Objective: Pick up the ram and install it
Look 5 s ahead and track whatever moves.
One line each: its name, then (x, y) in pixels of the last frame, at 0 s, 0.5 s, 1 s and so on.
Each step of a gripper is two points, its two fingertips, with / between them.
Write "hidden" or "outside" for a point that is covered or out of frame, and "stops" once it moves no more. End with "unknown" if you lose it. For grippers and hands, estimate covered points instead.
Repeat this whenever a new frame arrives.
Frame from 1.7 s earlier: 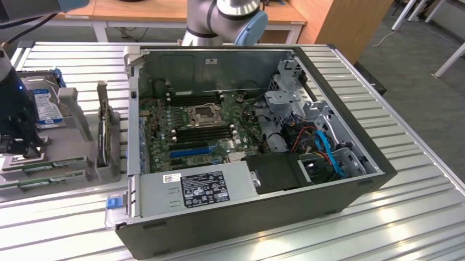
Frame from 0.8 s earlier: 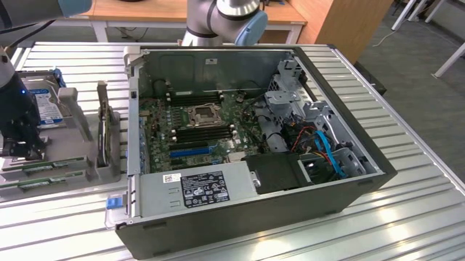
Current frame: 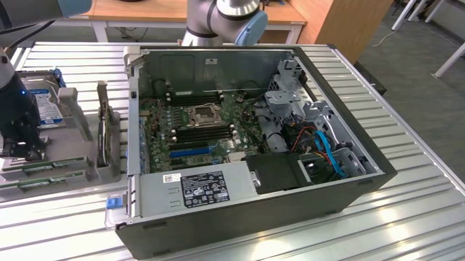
black two-finger gripper: (28, 162)/(31, 153) (27, 163)/(29, 155) (25, 165)/(27, 157) (23, 167)/(25, 159) (21, 170)/(24, 161) stops

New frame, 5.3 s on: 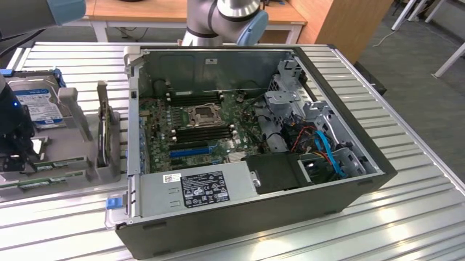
black two-finger gripper: (20, 173)/(22, 164) (20, 173)/(22, 164) (19, 174)/(21, 165) (19, 175)/(21, 166) (20, 175)/(22, 167) (21, 178)/(23, 169) (22, 178)/(24, 169) stops

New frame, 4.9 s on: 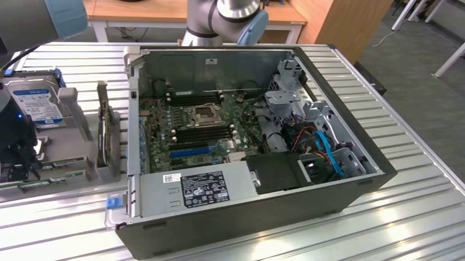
black two-finger gripper: (23, 181)/(25, 173) (24, 182)/(26, 173) (25, 182)/(27, 174) (27, 183)/(29, 174) (29, 183)/(31, 174) (32, 183)/(34, 174) (34, 183)/(36, 174) (37, 182)/(40, 174) (40, 182)/(42, 173) stops

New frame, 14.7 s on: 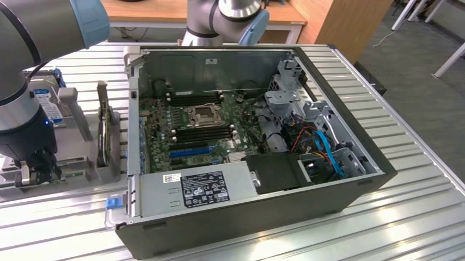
green RAM stick: (41, 181) (41, 181) (41, 181) (41, 181) (41, 180) (41, 180) (40, 179) (38, 178) (35, 177) (32, 175) (29, 174)
black two-finger gripper: (46, 181)/(47, 179) (46, 181)/(47, 179) (46, 181)/(47, 179) (46, 181)/(47, 179) (45, 181)/(46, 178) (44, 180)/(45, 178) (43, 178)/(44, 176) (42, 177)/(43, 175) (40, 176)/(41, 173) (38, 174)/(39, 172) (36, 173)/(37, 171)

